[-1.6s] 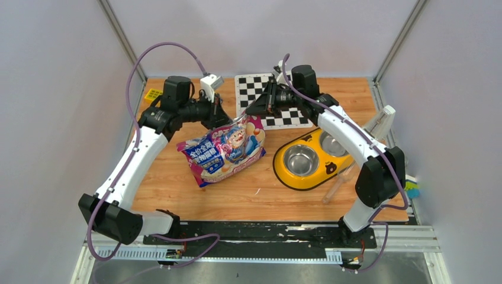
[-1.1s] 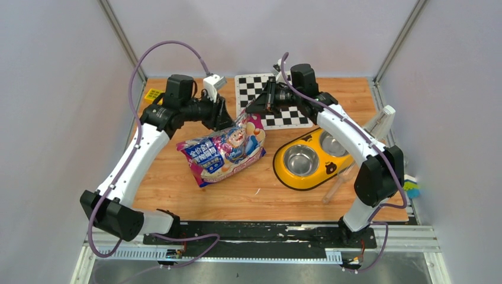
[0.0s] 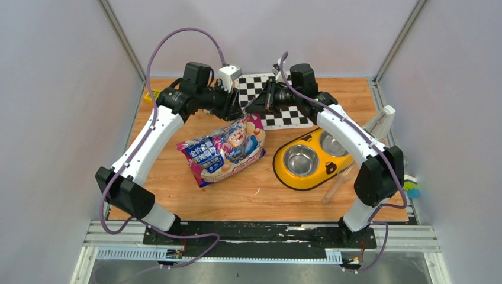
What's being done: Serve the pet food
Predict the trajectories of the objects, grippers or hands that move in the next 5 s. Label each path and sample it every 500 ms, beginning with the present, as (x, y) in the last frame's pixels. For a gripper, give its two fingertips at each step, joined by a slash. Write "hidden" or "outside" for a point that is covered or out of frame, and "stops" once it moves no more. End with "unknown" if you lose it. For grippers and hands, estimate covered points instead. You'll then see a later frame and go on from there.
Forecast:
robot's right gripper: (247, 109)/(247, 109) (247, 109)/(247, 110) (246, 110)/(247, 110) (245, 110)/(247, 111) (240, 114)/(243, 116) (236, 117)/(240, 119) (234, 119)/(237, 122) (235, 116)/(239, 118) (245, 114)/(248, 116) (246, 114)/(247, 114) (244, 113)/(244, 113)

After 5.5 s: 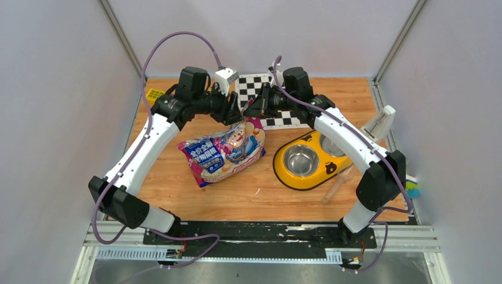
robot's left gripper: (236, 113)/(244, 119) (241, 116)/(242, 117) (238, 115)/(238, 115) (230, 109)/(235, 111) (239, 108)/(246, 114) (241, 113)/(244, 115) (242, 114)/(242, 114) (232, 104)/(232, 104) (245, 114)/(245, 114) (245, 117)/(245, 117) (237, 110)/(237, 110)
robot's right gripper: (244, 114)/(244, 114) (244, 114)/(244, 114) (244, 113)/(245, 114) (246, 113)/(246, 113) (245, 113)/(246, 113) (245, 113)/(246, 113) (246, 113)/(247, 113) (244, 118)/(247, 118) (238, 120)/(245, 121) (252, 115)/(258, 117) (245, 115)/(251, 117)

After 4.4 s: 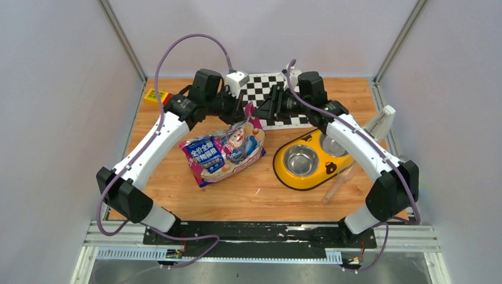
robot's left gripper: (246, 118)/(246, 118) (237, 110)/(237, 110) (239, 111)/(239, 111) (240, 111)/(240, 111) (238, 110)/(238, 110) (237, 110)/(237, 110) (233, 109)/(233, 109) (234, 112)/(234, 112) (229, 110)/(238, 112) (232, 111)/(236, 113) (236, 112)/(236, 112)
robot's right gripper: (252, 115)/(258, 117) (246, 116)/(251, 118) (244, 111)/(248, 112) (237, 116)/(241, 118) (236, 115)/(239, 116) (235, 114)/(235, 114) (236, 112)/(236, 112) (237, 113)/(238, 113) stops

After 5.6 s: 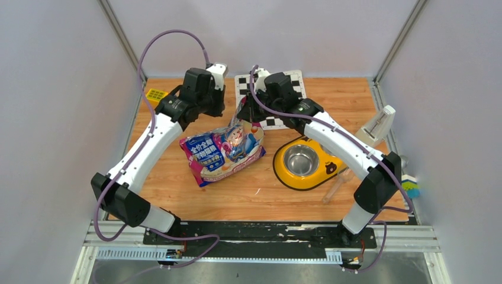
robot's left gripper: (223, 107)/(225, 107) (234, 105)/(243, 109) (234, 106)/(242, 109) (234, 106)/(241, 109) (234, 107)/(239, 109) (234, 107)/(239, 109) (237, 109)/(241, 110) (236, 108)/(241, 110) (237, 109)/(241, 110) (240, 110)/(240, 110) (235, 107)/(235, 107)

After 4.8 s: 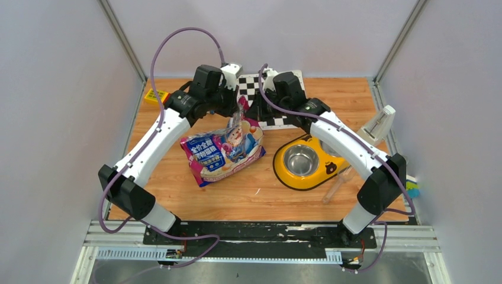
robot's right gripper: (246, 115)/(246, 115) (243, 116)/(248, 115) (243, 114)/(247, 114) (238, 118)/(242, 118) (237, 115)/(240, 115) (238, 117)/(242, 116) (237, 116)/(240, 116) (235, 115)/(236, 115) (241, 113)/(241, 113) (243, 113)/(244, 113) (245, 115)/(245, 115)

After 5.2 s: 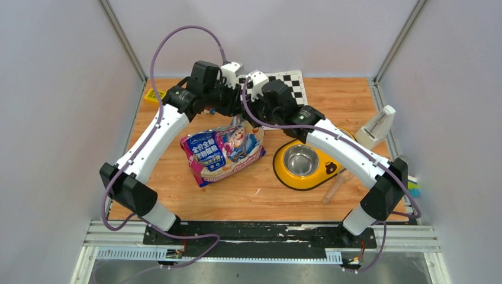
robot's left gripper: (239, 108)/(243, 111) (236, 105)/(236, 105) (233, 100)/(233, 100) (239, 102)/(239, 102) (242, 103)/(242, 103) (241, 102)/(241, 102) (237, 99)/(237, 99) (237, 99)/(237, 99) (236, 100)/(236, 100) (234, 98)/(234, 98) (221, 83)/(234, 94)
robot's right gripper: (245, 115)/(245, 115) (247, 116)/(247, 116) (258, 110)/(258, 110) (257, 135)/(259, 124) (249, 133)/(244, 112) (241, 132)/(235, 114) (238, 126)/(233, 108) (237, 120)/(234, 108) (234, 125)/(233, 124) (245, 136)/(244, 135) (249, 139)/(248, 139)

